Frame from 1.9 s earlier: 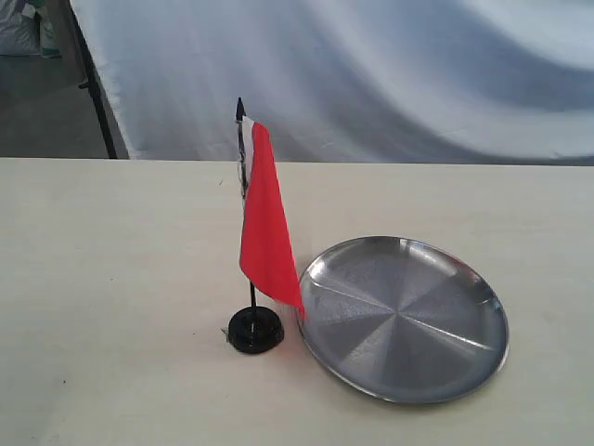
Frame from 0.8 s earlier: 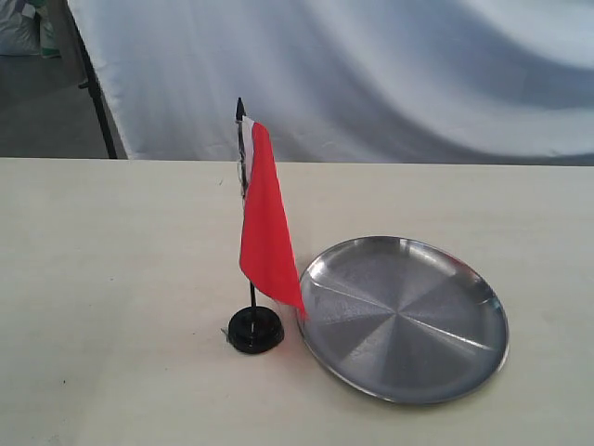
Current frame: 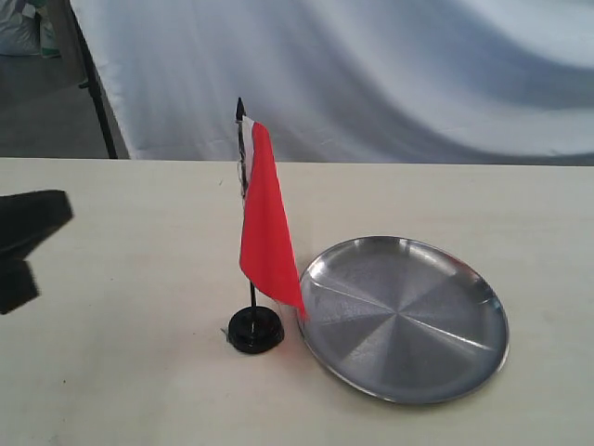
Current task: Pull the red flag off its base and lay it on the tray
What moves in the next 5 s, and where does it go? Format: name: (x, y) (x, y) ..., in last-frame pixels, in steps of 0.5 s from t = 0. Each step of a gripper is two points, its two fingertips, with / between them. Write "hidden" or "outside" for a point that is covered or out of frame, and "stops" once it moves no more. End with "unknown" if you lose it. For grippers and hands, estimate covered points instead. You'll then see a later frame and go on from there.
red flag on black pole: (265, 223) (265, 223) (270, 226) (275, 228) (283, 236) (278, 223) (281, 199) (316, 193) (345, 216) (351, 253) (349, 277)
robot's left gripper: (60, 205)/(60, 205) (243, 259)/(245, 260) (227, 246)/(272, 275) (247, 266)/(287, 293) (262, 280)/(265, 282) (259, 277)/(267, 283) (264, 250)/(267, 252) (354, 192)/(358, 192) (429, 267)/(432, 266) (424, 297)/(428, 294) (418, 328)/(456, 312)

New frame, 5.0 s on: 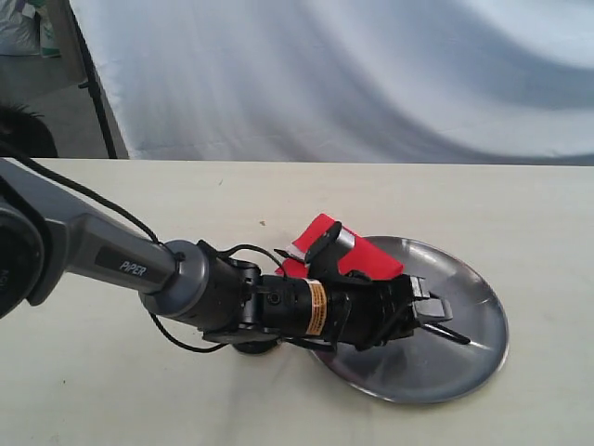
robot's left gripper: (418, 328)/(456, 312) (456, 274)/(456, 274) (233, 234)/(233, 234) (145, 249)/(145, 249) (86, 272)/(86, 272) (101, 350)/(101, 350) (91, 375)/(91, 375) (81, 357)/(81, 357) (64, 414)/(64, 414) (63, 416)/(63, 416) outside

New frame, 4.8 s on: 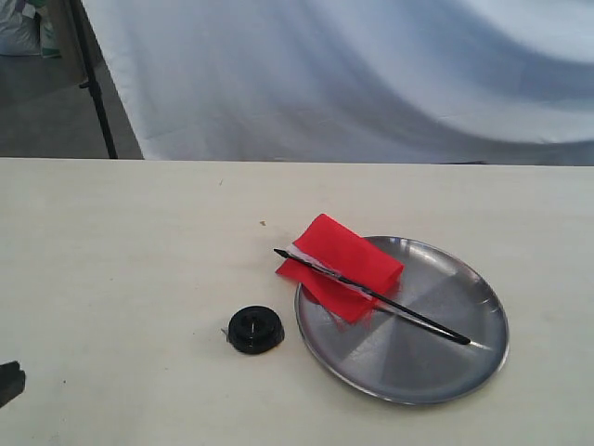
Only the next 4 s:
robot's left gripper: (30, 383)/(30, 383) outside outside outside outside stops

